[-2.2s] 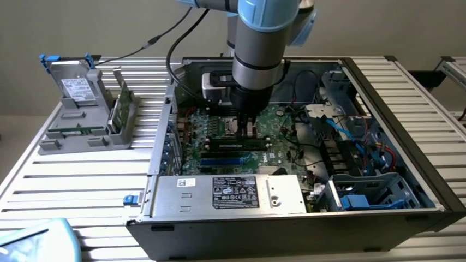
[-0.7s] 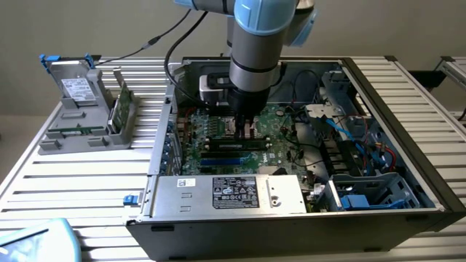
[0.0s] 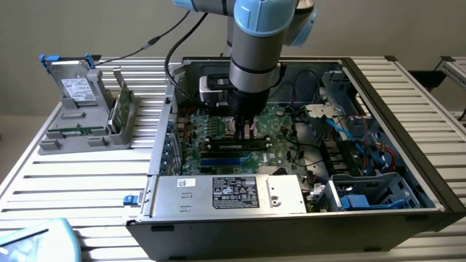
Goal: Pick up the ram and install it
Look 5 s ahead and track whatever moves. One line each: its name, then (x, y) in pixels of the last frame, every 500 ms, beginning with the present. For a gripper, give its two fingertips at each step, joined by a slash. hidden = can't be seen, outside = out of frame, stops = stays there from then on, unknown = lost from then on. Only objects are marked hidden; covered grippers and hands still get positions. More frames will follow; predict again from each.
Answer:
gripper: (239, 140)/(239, 140) (239, 140)/(239, 140) (239, 137)/(239, 138) (239, 135)/(239, 136) (239, 133)/(239, 133) stops

